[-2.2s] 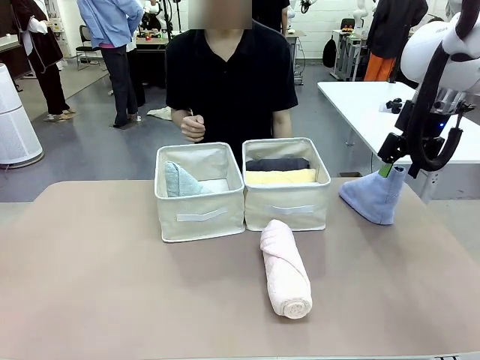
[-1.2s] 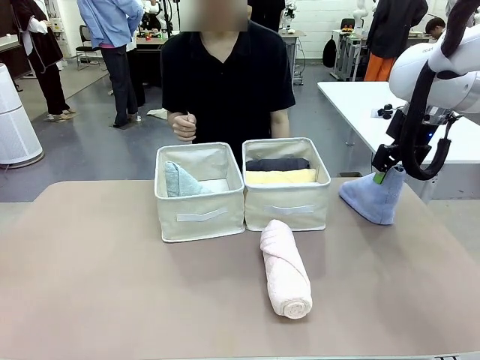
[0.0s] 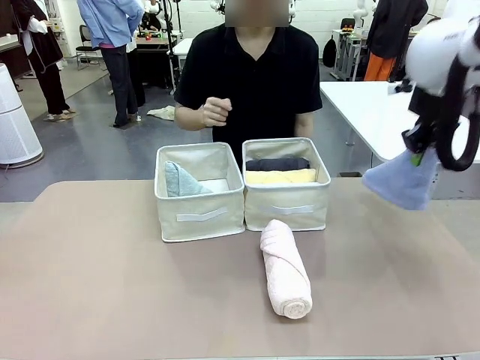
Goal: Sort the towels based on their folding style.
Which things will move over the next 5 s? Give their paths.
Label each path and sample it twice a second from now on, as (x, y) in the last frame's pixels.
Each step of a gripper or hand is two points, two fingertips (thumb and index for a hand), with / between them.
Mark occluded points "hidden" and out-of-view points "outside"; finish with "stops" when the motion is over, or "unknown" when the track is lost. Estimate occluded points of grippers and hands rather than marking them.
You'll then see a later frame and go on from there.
blue triangle-folded towel: (403, 179) (428, 130) (402, 127) (383, 135) (409, 135) (452, 134) (456, 130) (389, 123) (373, 122) (373, 122) (357, 117)
pink rolled towel: (286, 269) (286, 269) (286, 270) (286, 230) (285, 150) (287, 164) (287, 169) (286, 176) (286, 182) stops
human hand on the left: (228, 101)/(232, 110) (279, 190)/(271, 206) (299, 244)/(273, 274) (293, 210)/(270, 246) (284, 136)/(277, 166) (289, 152)/(299, 165) (296, 154)/(315, 159) (298, 163)/(319, 170) (297, 172)/(313, 181) (292, 153)/(305, 166) outside
robot's right gripper: (420, 164)/(414, 165) (474, 96)/(466, 98) (430, 105)/(423, 106) (385, 118)/(379, 120) (457, 113)/(451, 115) outside outside (413, 101)/(409, 102) (402, 100)/(397, 101) (402, 100)/(398, 101) (393, 98)/(389, 99)

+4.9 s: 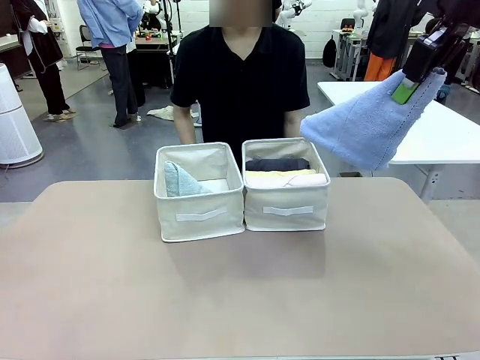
blue triangle-folded towel: (373, 122) (293, 98) (249, 107) (215, 128) (208, 135) (206, 134) (200, 134) (200, 151) (209, 162) (209, 167) (209, 170)
robot's right gripper: (401, 100)/(396, 101) (321, 74)/(317, 76) (263, 84)/(260, 87) (228, 108)/(225, 111) (223, 114)/(220, 117) (222, 114)/(219, 117) (218, 111)/(217, 114) (216, 130)/(216, 133) (224, 141)/(224, 144) (225, 148)/(225, 151) (215, 152)/(215, 155)

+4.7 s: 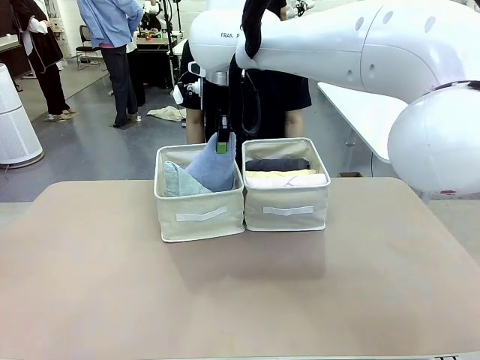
robot's right gripper: (221, 150)/(221, 153) (213, 155)/(214, 158) (214, 160)/(214, 163) (215, 165)/(215, 168) (214, 163)/(215, 169) (214, 157)/(215, 170) (214, 153)/(215, 169) (213, 150)/(214, 166) (234, 100)/(226, 115) (313, 97)/(296, 110) (370, 116)/(351, 132)

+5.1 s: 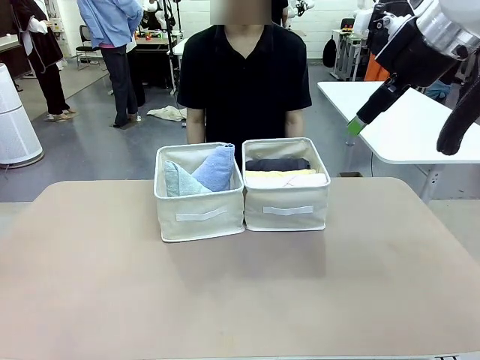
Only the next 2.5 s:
robot's right gripper: (370, 115)/(350, 131) (363, 115)/(345, 131) (438, 81)/(432, 87) outside outside outside

